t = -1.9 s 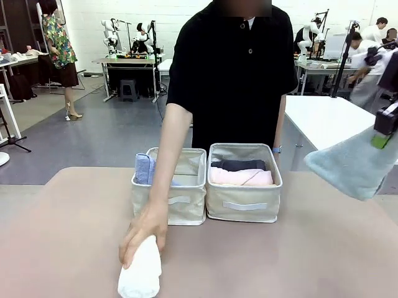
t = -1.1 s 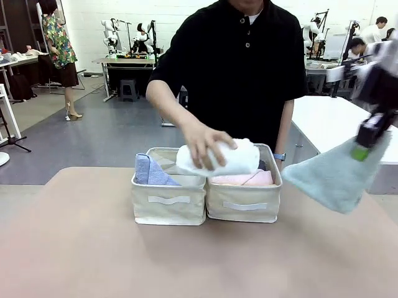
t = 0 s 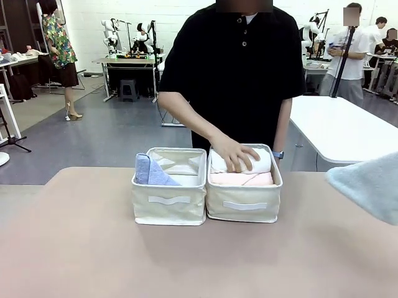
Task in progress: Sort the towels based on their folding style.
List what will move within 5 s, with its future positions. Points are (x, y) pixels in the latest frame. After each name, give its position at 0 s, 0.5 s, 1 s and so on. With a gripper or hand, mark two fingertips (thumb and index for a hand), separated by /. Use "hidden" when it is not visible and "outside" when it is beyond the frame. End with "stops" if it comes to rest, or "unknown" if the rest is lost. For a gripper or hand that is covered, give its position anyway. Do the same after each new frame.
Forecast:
light teal triangle-folded towel: (375, 184) (353, 178) (327, 165) (286, 145) (229, 131) (195, 135) (200, 132) (196, 128) (186, 118) (181, 125) (183, 143)
human hand on the left: (259, 159)/(251, 169) (234, 149)/(227, 159) outside outside outside outside outside outside outside outside outside
robot's right gripper: outside (374, 157)/(370, 160) (385, 157)/(381, 159) (339, 130)/(336, 134) (239, 114)/(237, 118) (215, 117)/(213, 121) (219, 115)/(217, 119) (215, 113)/(213, 117) (204, 102)/(203, 105) (200, 111)/(199, 115) (198, 130)/(198, 134)

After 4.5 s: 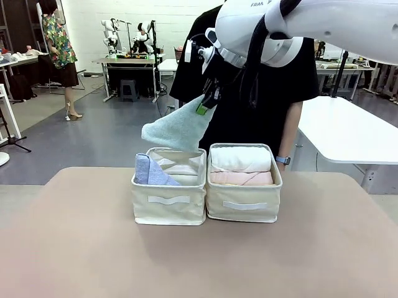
light teal triangle-folded towel: (181, 125) (183, 143) (185, 160) (185, 166) (182, 168) (181, 169) (182, 168) (183, 168) stops
robot's right gripper: (200, 111)/(199, 115) (198, 130)/(198, 134) (197, 143)/(197, 146) (199, 148)/(199, 151) (193, 156)/(192, 159) (190, 150)/(190, 162) (189, 151)/(188, 162) (193, 147)/(192, 160) (209, 137)/(205, 150) (267, 120)/(259, 133) (323, 119)/(310, 131)

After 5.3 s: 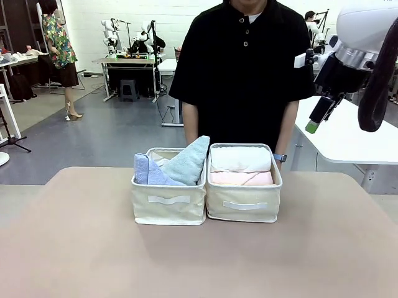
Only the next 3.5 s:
robot's right gripper: (324, 120)/(310, 132) (319, 119)/(306, 131) (350, 100)/(350, 113) outside outside stops

